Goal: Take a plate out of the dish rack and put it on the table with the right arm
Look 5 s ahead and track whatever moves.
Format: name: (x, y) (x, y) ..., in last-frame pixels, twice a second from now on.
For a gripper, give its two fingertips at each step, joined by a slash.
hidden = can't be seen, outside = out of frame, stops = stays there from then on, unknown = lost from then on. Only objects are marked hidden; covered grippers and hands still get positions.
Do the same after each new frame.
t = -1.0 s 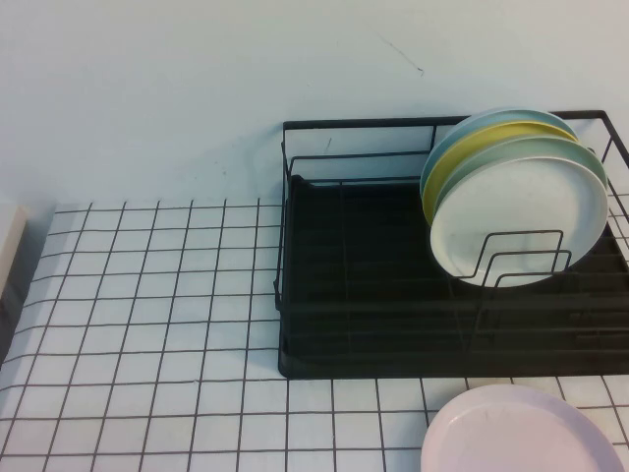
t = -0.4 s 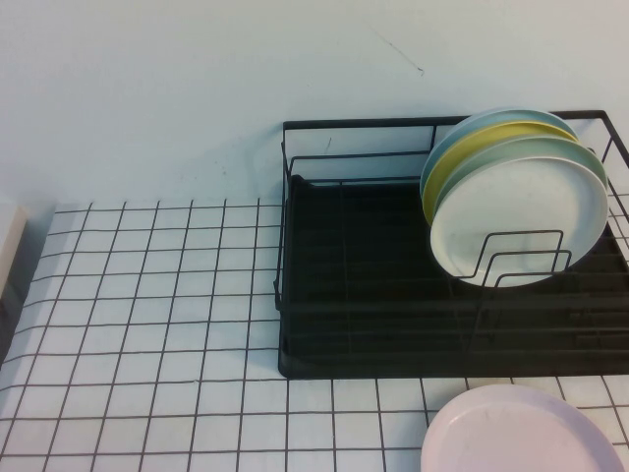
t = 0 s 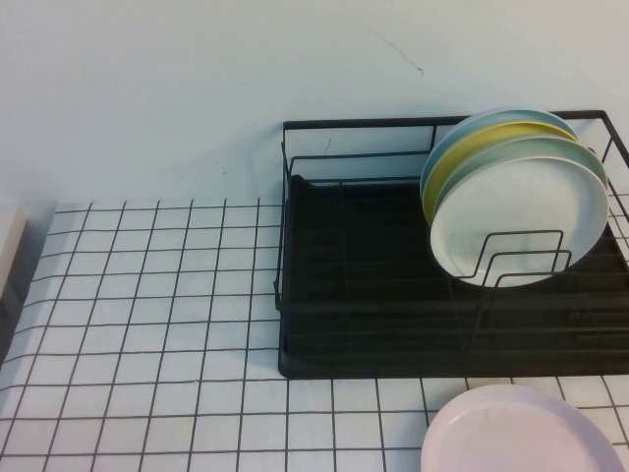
white plate: (519, 222) (519, 222) (519, 222) (519, 222) (519, 222) (519, 222) (519, 221) (518, 208) (516, 187) (516, 223) (523, 339)
right gripper: outside outside outside outside outside outside (564, 199)/(570, 195) (566, 181)/(571, 179) (568, 151)/(574, 154) (584, 177)/(589, 182) (614, 294)/(618, 299)

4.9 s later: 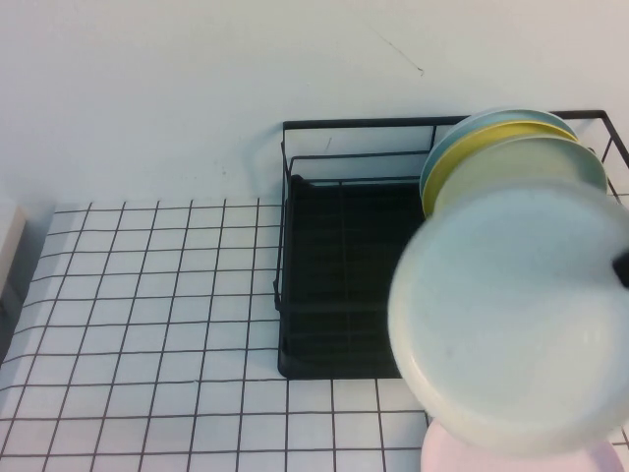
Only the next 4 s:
white plate: (519, 319) (540, 420) (525, 442) (526, 450) stops
right gripper: (612, 264)/(616, 269) (622, 414)/(625, 419) (594, 425)/(598, 433) outside outside outside outside outside outside

